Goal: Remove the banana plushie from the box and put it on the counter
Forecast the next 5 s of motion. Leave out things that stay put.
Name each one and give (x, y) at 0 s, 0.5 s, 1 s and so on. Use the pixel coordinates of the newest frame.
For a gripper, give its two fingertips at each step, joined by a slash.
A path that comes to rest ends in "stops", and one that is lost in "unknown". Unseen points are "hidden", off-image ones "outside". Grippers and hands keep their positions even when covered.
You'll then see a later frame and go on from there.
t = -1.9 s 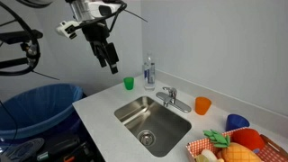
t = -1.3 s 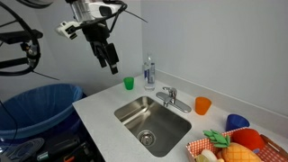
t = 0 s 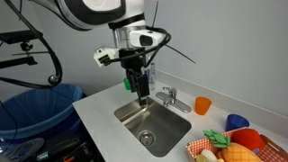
gripper: (147, 108)/(138, 95) (166, 116)/(158, 101) (167, 115)/(159, 100) (169, 124)/(165, 108) (196, 141)/(194, 123) (224, 159)/(223, 139) outside/(224, 148) (218, 160)/(225, 144) outside/(226, 149) outside/(216, 159) outside/(214, 160)

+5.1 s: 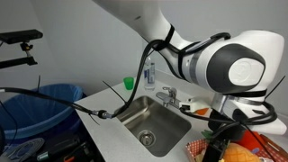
yellow banana plushie: (209, 160) (209, 160) (209, 160) (209, 160) (209, 160) (209, 160) (209, 160) (209, 160) (210, 158) (214, 149) (201, 141)
gripper: outside/(215, 159) outside/(228, 156) outside/(231, 156) outside/(238, 147) outside/(229, 153) outside/(226, 155) outside/(223, 160) outside (221, 160)/(221, 160) (217, 136)/(217, 135) (207, 113)/(207, 113)

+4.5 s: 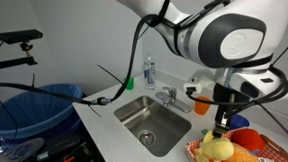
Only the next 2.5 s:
yellow banana plushie: (215, 149) (200, 140) (185, 131) (174, 133) (173, 150) (170, 159)
gripper: (216, 134)/(216, 134) (205, 112)/(206, 112) (185, 105)/(185, 105) (180, 126)/(180, 126) (181, 144)/(181, 143) (179, 155)/(179, 155)

